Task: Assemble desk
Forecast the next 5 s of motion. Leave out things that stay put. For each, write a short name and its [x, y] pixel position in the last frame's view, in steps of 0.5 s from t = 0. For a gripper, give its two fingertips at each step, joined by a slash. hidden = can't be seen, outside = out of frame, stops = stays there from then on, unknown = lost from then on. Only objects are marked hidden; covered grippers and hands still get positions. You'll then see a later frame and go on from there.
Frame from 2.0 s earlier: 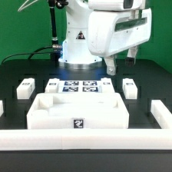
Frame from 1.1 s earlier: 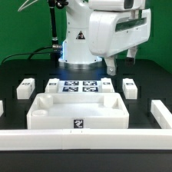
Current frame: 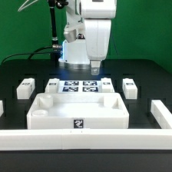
white desk tabletop: [78, 111] [78, 111] [78, 111] [78, 111] [77, 111] [77, 111] [98, 115] [112, 118] stops
gripper: [94, 74]/[92, 66] [80, 91]/[80, 81] [80, 103]/[80, 92] [80, 104]/[81, 96] [80, 100]/[80, 99] [80, 100]/[80, 99] [96, 105]/[96, 104] [111, 108]/[111, 107] [111, 110]/[110, 105] [112, 114]/[109, 102] [112, 114]/[109, 102]

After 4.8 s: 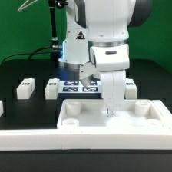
gripper: [112, 114]/[109, 102] [114, 104]/[113, 92] [120, 93]/[129, 83] [122, 88]/[141, 82] [128, 86]/[153, 82] [124, 84]/[149, 82] [124, 83]/[148, 81] [124, 86]/[148, 84] [122, 91]/[144, 89] [126, 91]/[140, 89] [129, 90]/[138, 89]

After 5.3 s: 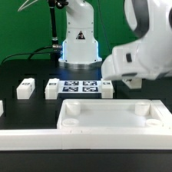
white desk leg: [130, 80] [135, 60] [140, 59] [145, 58] [154, 54] [156, 62] [157, 74] [159, 86] [159, 92] [159, 95] [157, 94]
gripper: [130, 82]/[140, 81] [135, 56]/[147, 54] [137, 48]/[150, 46] [141, 42]/[155, 41] [141, 33]/[157, 31] [150, 32]/[166, 30] [148, 45]/[163, 44] [150, 61]/[165, 59] [151, 68]/[166, 66] [152, 71]/[167, 69] [149, 70]/[163, 68]

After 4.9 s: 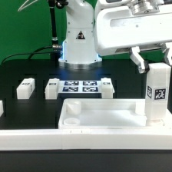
white desk leg: [157, 94] [154, 95] [154, 95] [154, 95] [154, 95] [154, 95] [155, 95] [153, 95] [155, 95] [157, 95] [157, 95]
gripper: [149, 71]/[164, 69] [146, 71]/[165, 68] [139, 72]/outside [139, 68]/outside [140, 74]/outside [137, 83]/[170, 77] [146, 82]/[162, 79] [146, 81]/[162, 81] [152, 80]/[162, 82] [156, 79]/[168, 82] [144, 77]/outside

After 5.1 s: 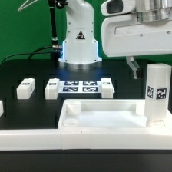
gripper: [143, 78]/outside [143, 80]/outside [151, 79]/[169, 77] [151, 78]/[167, 79] [152, 78]/[161, 80] [144, 77]/outside [146, 79]/outside [155, 78]/outside [153, 79]/[169, 79] [159, 79]/[169, 81] [150, 79]/outside

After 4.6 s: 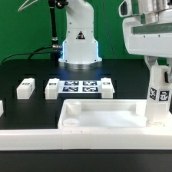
gripper: [159, 79]/[169, 81] [149, 80]/outside [143, 80]/outside [146, 80]/outside [151, 79]/[168, 79] [149, 80]/[160, 81] [146, 78]/[169, 81] [135, 81]/[170, 79] [148, 80]/outside [154, 80]/[170, 79] [152, 80]/[168, 81]

